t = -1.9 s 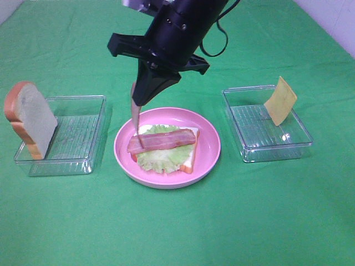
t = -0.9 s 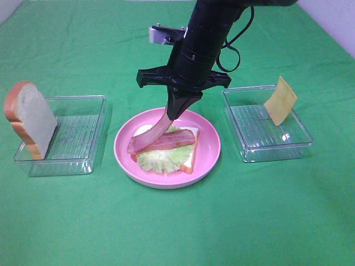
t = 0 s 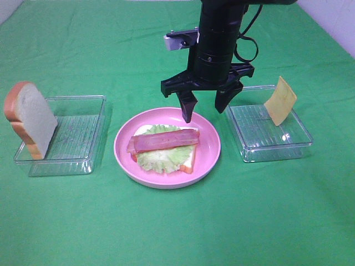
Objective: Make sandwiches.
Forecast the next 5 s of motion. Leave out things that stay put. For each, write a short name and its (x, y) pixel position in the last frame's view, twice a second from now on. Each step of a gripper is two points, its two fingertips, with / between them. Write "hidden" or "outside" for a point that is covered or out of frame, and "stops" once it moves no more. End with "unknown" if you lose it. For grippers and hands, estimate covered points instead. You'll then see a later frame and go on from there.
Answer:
yellow cheese slice: (280, 101) (280, 101) (280, 101) (280, 102) (280, 101) (278, 88) (276, 76) (247, 65) (165, 99) (144, 127) (152, 135)
right gripper: (187, 122)/(220, 112) (224, 105)/(256, 99) (260, 88)/(293, 86) (282, 82)/(312, 83) (275, 96)/(300, 97) (277, 83)/(293, 84) (278, 69)/(286, 71) (251, 57)/(254, 60) (167, 92)/(169, 96) (146, 121)/(149, 124) (158, 129)/(161, 132)

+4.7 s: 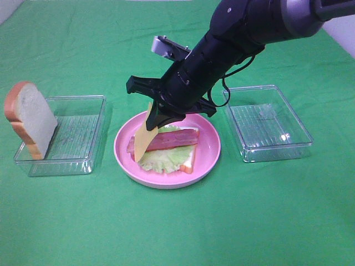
yellow cheese slice: (145, 133) (156, 136) (159, 137) (161, 139) stops
left gripper: outside outside outside outside outside outside outside outside outside (3, 81)/(0, 81) (16, 79)/(0, 79)
right gripper: (147, 127)/(150, 130) (164, 129)/(167, 132) (196, 128)/(212, 124) (228, 127)/(258, 115) (261, 126)/(305, 105) outside outside outside outside outside outside

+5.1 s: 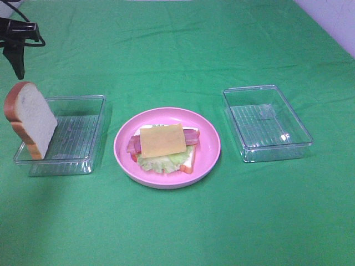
white bread slice: (30, 119) (31, 119) (31, 119) (34, 97) (73, 62) (131, 85) (154, 111) (155, 120) (156, 128) (155, 132) (155, 134)
left gripper: (21, 79)/(0, 79) (25, 91)/(5, 89) (28, 103)/(10, 99) (29, 84)/(10, 80) (61, 47)/(43, 49) (115, 70)/(100, 76) (140, 94)/(123, 102) (145, 100)/(124, 111) (149, 105)/(125, 120) (138, 76)/(108, 89) (86, 35)/(61, 45)

